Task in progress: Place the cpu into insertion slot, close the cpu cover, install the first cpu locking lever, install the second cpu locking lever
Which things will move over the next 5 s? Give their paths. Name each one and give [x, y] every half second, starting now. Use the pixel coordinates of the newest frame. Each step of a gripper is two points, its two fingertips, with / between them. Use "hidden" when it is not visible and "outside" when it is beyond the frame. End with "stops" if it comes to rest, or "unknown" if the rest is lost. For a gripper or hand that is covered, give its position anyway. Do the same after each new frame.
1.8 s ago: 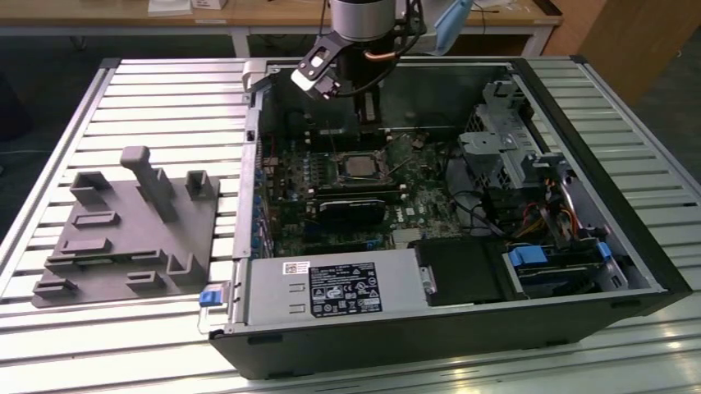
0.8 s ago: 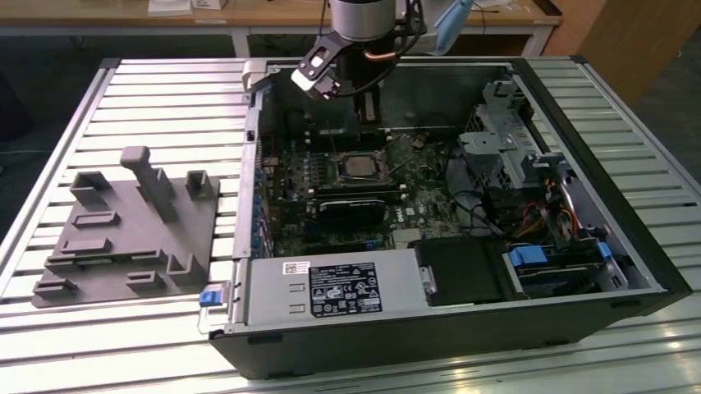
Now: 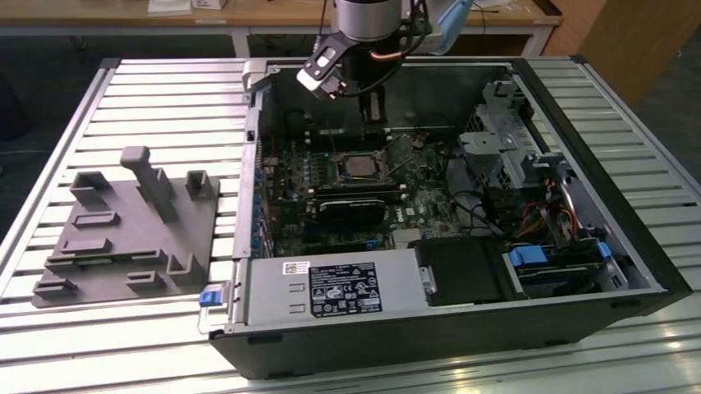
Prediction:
gripper: [373, 147]/[373, 147] [377, 147]/[377, 147] [382, 147]/[382, 146] [388, 146]/[388, 146] [395, 146]/[395, 146] [402, 145]/[402, 145] [409, 145]/[409, 145] [416, 145]/[416, 144] [421, 145]/[421, 144] stops

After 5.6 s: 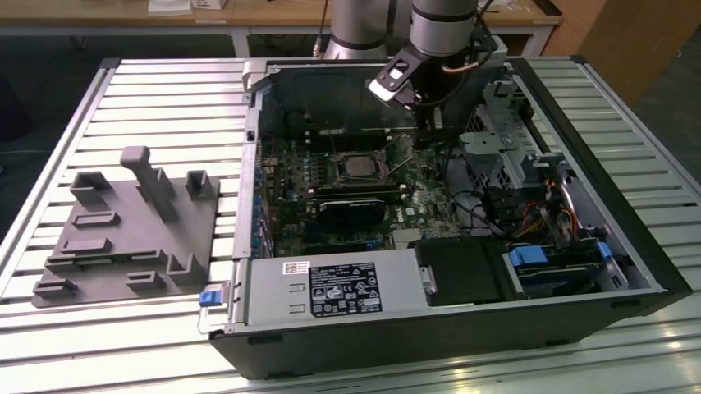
metal CPU socket cover: [399, 152] [399, 152] [399, 152] [397, 151] [392, 150] [388, 149] [386, 149] [382, 149] [378, 150] [370, 156] [360, 164]
gripper: [422, 152]/[422, 152] [421, 154]/[421, 153] [420, 154]/[420, 154] [416, 154]/[416, 154] [409, 155]/[409, 155] [401, 155]/[401, 155] [397, 155]/[397, 155] [396, 155]/[396, 155] [392, 156]/[392, 155] [387, 156]/[387, 156] [385, 156]/[385, 156]

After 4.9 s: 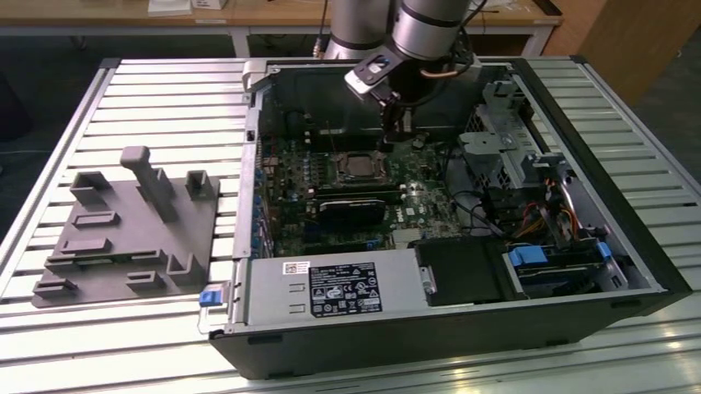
gripper: [386, 156]/[385, 156] [382, 157]/[382, 157] [379, 157]/[379, 157] [376, 159]/[376, 158] [374, 160]/[374, 160] [375, 161]/[375, 160] [372, 161]/[372, 161] [368, 162]/[368, 162] stops

